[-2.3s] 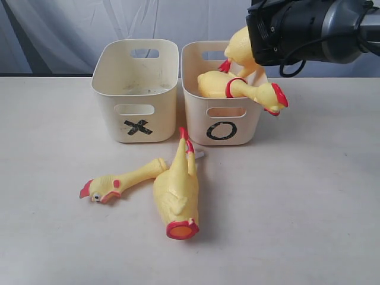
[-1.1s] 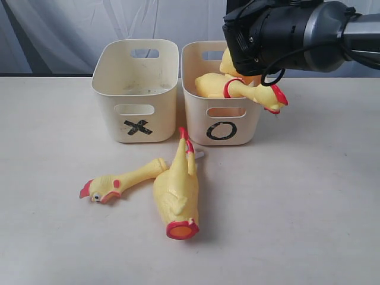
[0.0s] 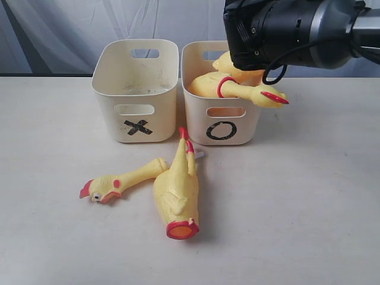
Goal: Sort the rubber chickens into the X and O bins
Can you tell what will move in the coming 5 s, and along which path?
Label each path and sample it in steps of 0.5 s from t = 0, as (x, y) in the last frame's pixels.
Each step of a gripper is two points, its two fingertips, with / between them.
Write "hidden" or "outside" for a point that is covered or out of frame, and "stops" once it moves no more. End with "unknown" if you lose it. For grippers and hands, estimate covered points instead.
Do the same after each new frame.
robot's left gripper: outside outside outside outside outside outside outside outside outside outside (76, 145)/(76, 145)
robot's right gripper: (306, 12)/outside outside (327, 15)/outside (340, 22)/(340, 22) (355, 70)/(355, 70) (319, 142)/(319, 141) (321, 166)/(321, 166) (335, 161)/(335, 161) (335, 158)/(335, 158) (334, 157)/(334, 157) (328, 159)/(328, 159)

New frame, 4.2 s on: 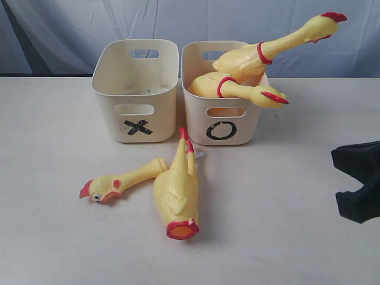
rubber chicken head and neck with white tube: (132, 179) (132, 179) (132, 179) (132, 179) (132, 179) (133, 179) (134, 180) (131, 179) (124, 167) (119, 147) (119, 101)
headless rubber chicken body: (178, 191) (178, 191) (178, 191) (178, 191) (178, 191) (178, 191) (178, 192) (176, 195) (180, 200) (189, 202) (194, 202)
robot's left gripper: outside outside (95, 161)/(102, 167) (86, 158)/(113, 181) (99, 163)/(123, 186) (105, 176)/(127, 197) (108, 180)/(123, 196) (104, 190)/(110, 204) (88, 167)/(92, 183) (80, 142)/(86, 157) (80, 122)/(89, 136)
robot's right gripper: (335, 157)/(335, 157) (330, 158)/(330, 158) (327, 160)/(327, 160) stops

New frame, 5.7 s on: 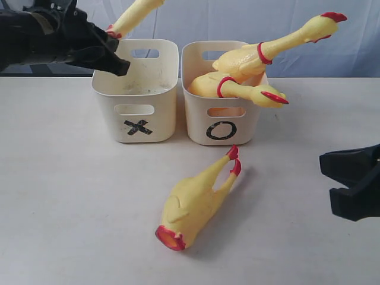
rubber chicken head and neck with white tube: (129, 19) (122, 29) (127, 44) (133, 61) (139, 77) (143, 87) stops
robot's left gripper: (103, 37)/(117, 46) (102, 56)/(115, 58) (110, 68)/(122, 69) (106, 69)/(128, 71) (102, 60)/(126, 61) (92, 79)/(115, 82) (151, 147)/(168, 153) (191, 128)/(211, 138) (197, 154)/(217, 162) (196, 171)/(216, 178) (208, 179)/(221, 187)

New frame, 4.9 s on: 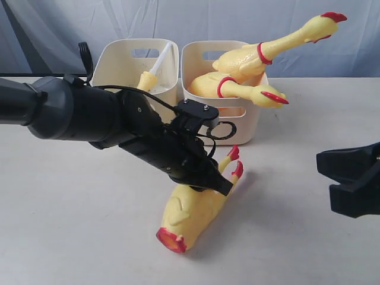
headless rubber chicken body: (196, 204) (189, 188) (174, 122) (157, 55) (137, 30) (129, 47) (136, 73) (149, 99) stops
robot's left gripper: (208, 179)/(221, 187) (209, 163)/(220, 172) (191, 94)/(202, 104) outside outside/(158, 1) (126, 18)/(138, 24) (119, 19)/(149, 34) (118, 18)/(149, 34) (118, 18)/(149, 34) (118, 18)/(149, 34) outside
robot's right gripper: (319, 162)/(319, 162) (319, 162)/(319, 162) (319, 162)/(319, 162) (318, 163)/(318, 163) (317, 164)/(317, 164) (317, 164)/(317, 164) (316, 165)/(316, 165) (316, 165)/(316, 165) (316, 165)/(316, 165) (316, 165)/(316, 165) (352, 143)/(352, 143)

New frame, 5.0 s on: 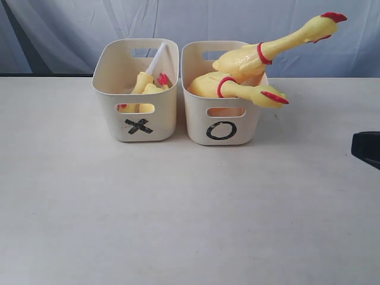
robot's right gripper: (352, 143)/(352, 143) (374, 137)/(374, 137) outside outside outside outside outside outside outside outside outside

